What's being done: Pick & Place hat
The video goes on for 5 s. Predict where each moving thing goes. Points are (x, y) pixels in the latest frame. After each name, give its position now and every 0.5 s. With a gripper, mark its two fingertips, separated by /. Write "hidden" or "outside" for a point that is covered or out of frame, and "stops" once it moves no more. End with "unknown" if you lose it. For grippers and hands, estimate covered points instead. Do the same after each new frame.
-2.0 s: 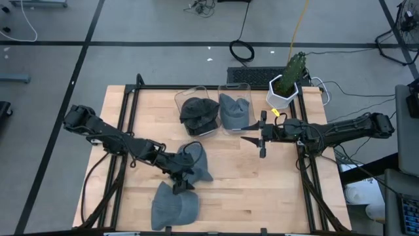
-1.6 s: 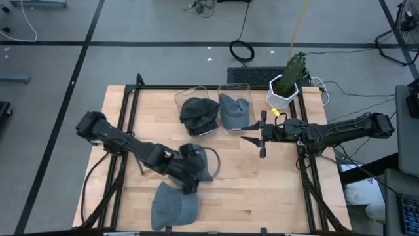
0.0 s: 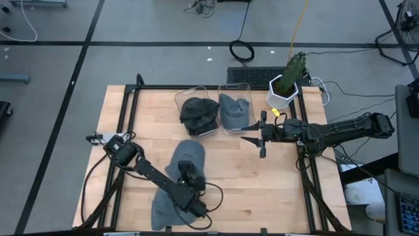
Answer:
gray baseball cap: (185, 162) (184, 162) (185, 161) (184, 162) (185, 161) (186, 161) (186, 160) (188, 159) (197, 163) (203, 170) (199, 151)
robot's left gripper: (187, 162)/(188, 176) (190, 158)/(192, 172) (178, 171)/(180, 186) (177, 170)/(179, 185) (175, 172)/(177, 187) (177, 161)/(181, 175) (178, 160)/(181, 174) (179, 162)/(179, 162) (190, 170)/(190, 170) (199, 161)/(199, 161) (196, 147)/(196, 147)
robot's right gripper: (241, 137)/(241, 130) (241, 137)/(241, 131) (241, 137)/(241, 131) (241, 137)/(241, 131) (241, 137)/(241, 131) (241, 137)/(241, 131) (241, 137)/(241, 131) (241, 137)/(241, 131) (241, 137)/(241, 131) (240, 137)/(240, 131) (227, 138)/(227, 137)

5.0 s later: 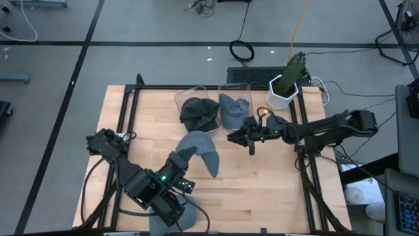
gray baseball cap: (199, 150) (206, 157) (212, 163) (216, 164) (216, 155) (216, 146) (221, 139) (222, 139) (222, 137) (224, 116) (231, 107)
robot's left gripper: (196, 146)/(196, 146) (207, 165)/(207, 165) (217, 167)/(217, 167) (220, 162)/(220, 162) (218, 165)/(218, 165) (203, 142)/(206, 146) (201, 133)/(211, 145) (200, 132)/(211, 146) (197, 151)/(202, 170) (171, 126)/(181, 145) (183, 128)/(193, 146)
robot's right gripper: (228, 139)/(228, 136) (229, 144)/(224, 140) (228, 156)/(220, 150) (232, 165)/(221, 159) (231, 166)/(231, 165) (227, 160)/(227, 160) (225, 151)/(225, 151) (227, 151)/(227, 151) (229, 148)/(229, 148) (229, 129)/(229, 129) (235, 127)/(235, 127)

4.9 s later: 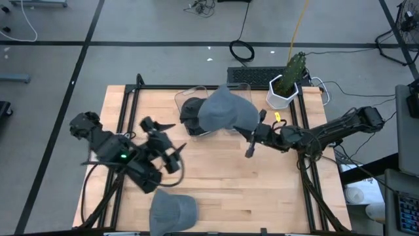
gray baseball cap: (228, 110) (243, 96) (245, 87) (245, 79) (237, 80) (230, 80) (230, 79) (232, 78) (226, 76) (220, 99) (217, 131)
robot's left gripper: (176, 124)/(186, 142) (200, 127)/(208, 143) (217, 134)/(217, 150) (217, 118)/(220, 133) (213, 102)/(218, 111) (220, 97)/(222, 103) (231, 92)/(233, 99) (232, 96)/(232, 98) (223, 89)/(223, 90) (216, 115)/(216, 116) (208, 144)/(207, 144)
robot's right gripper: (234, 125)/(234, 125) (248, 114)/(248, 114) (247, 117)/(247, 117) (246, 96)/(246, 96) (238, 97)/(238, 97) (230, 96)/(230, 96) (230, 96)/(230, 96) (229, 97)/(230, 95) (230, 111)/(233, 105) (238, 115)/(241, 108) (245, 109)/(249, 103)

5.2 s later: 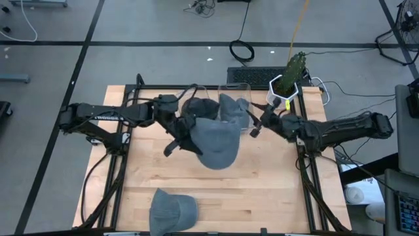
gray baseball cap: (215, 142) (218, 137) (220, 134) (222, 136) (219, 131) (216, 122) (216, 121) (219, 120) (226, 111) (228, 110) (230, 110)
robot's left gripper: (203, 153)/(203, 153) (207, 149)/(207, 149) (209, 144)/(209, 145) (208, 145)/(208, 145) (210, 131)/(204, 143) (189, 108)/(181, 126) (188, 106)/(180, 125) (180, 75)/(188, 89) (170, 71)/(181, 83) stops
robot's right gripper: (246, 109)/(250, 103) (242, 126)/(240, 122) (238, 131)/(234, 128) (235, 138)/(235, 138) (233, 134)/(233, 134) (231, 131)/(231, 131) (232, 130)/(232, 130) (232, 132)/(232, 132) (236, 117)/(236, 117) (244, 113)/(244, 113) (235, 117)/(235, 117)

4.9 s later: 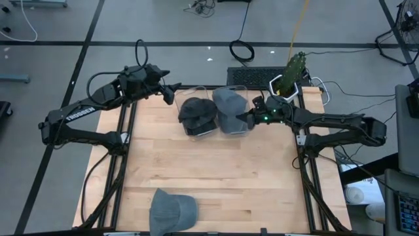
gray baseball cap: (230, 109) (230, 111) (234, 111) (238, 109) (239, 109) (241, 109) (242, 109) (242, 109) (240, 108) (239, 108) (235, 108)
clear plastic bin: (234, 111) (232, 113) (236, 112) (244, 110) (244, 110) (244, 110) (244, 110) (244, 110) (241, 110) (240, 110) (235, 109)
robot's right gripper: (236, 117)/(236, 117) (237, 119)/(237, 119) (242, 120)/(242, 120) (241, 119)/(243, 117) (246, 113)/(250, 109) (256, 107)/(260, 103) (252, 104)/(255, 100) (249, 110)/(249, 110) (246, 109)/(246, 109) (258, 115)/(258, 115) (251, 110)/(251, 110)

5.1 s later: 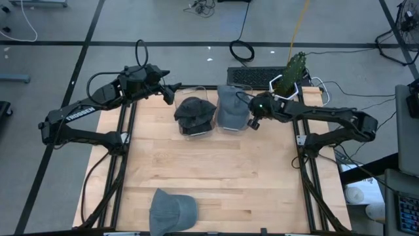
gray baseball cap: (234, 108) (231, 106) (232, 106) (230, 106) (235, 109) (234, 115) (232, 118) (233, 118) stops
clear plastic bin: (234, 109) (232, 108) (232, 108) (232, 108) (236, 110) (234, 115) (233, 117) (234, 118) stops
robot's right gripper: (251, 109)/(251, 109) (248, 109)/(248, 109) (245, 105)/(245, 105) (242, 111)/(242, 111) (244, 117)/(244, 117) (243, 119)/(243, 119) (243, 123)/(243, 123) (244, 116)/(244, 116) (244, 120)/(244, 120) (245, 130)/(245, 130) (245, 125)/(245, 125)

